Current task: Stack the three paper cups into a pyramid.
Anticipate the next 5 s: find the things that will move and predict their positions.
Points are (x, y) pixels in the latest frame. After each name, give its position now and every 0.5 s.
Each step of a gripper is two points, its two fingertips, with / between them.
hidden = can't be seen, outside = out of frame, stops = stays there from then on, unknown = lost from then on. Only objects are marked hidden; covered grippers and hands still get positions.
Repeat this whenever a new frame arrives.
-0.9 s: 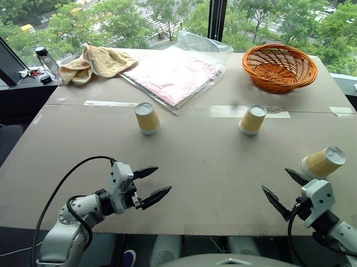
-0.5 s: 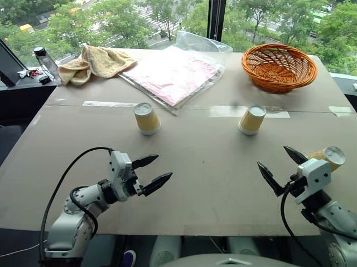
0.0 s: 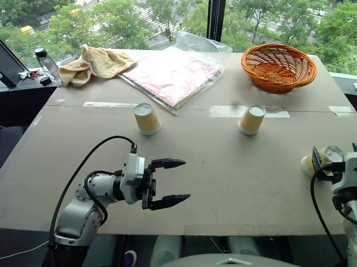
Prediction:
yellow paper cup: (323, 163) (319, 161) (266, 149) (230, 148) (226, 147) (226, 147) (226, 147) (227, 147) (230, 147) stops
yellow paper cup: (147, 119) (147, 119) (147, 119) (147, 119) (147, 119) (148, 119) (159, 126) (194, 146) (201, 148) (208, 149) (205, 151)
left gripper: (186, 162)/(190, 195) (186, 160)/(191, 192) (173, 149)/(181, 177) (145, 152)/(153, 175) (137, 135)/(152, 151) (135, 114)/(152, 123) (155, 115)/(166, 122) (192, 133)/(200, 147) (200, 135)/(207, 150) (208, 136)/(215, 151) (195, 127)/(204, 146)
right gripper: (313, 146)/(353, 143) (312, 149)/(341, 147) (259, 145)/(278, 135) (222, 146)/(238, 133) (223, 151)/(242, 132) (230, 168)/(247, 137) (232, 183)/(248, 148) (235, 186)/(253, 153) (241, 191)/(262, 161) (247, 195)/(269, 167) (251, 150)/(275, 132)

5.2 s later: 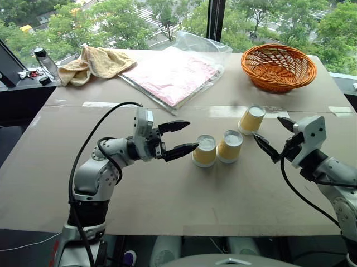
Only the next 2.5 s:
yellow paper cup: (252, 120) (252, 120) (251, 100) (242, 101) (228, 123) (223, 132)
left gripper: (190, 123)/(199, 144) (166, 143)/(173, 163) (152, 148)/(155, 172) (141, 151)/(142, 177) (136, 154)/(137, 179) (135, 155)/(135, 180)
right gripper: (252, 132)/(277, 117) (248, 117)/(267, 107) (244, 99)/(261, 86) (233, 104)/(251, 85) (217, 131)/(235, 106) (211, 139)/(229, 112)

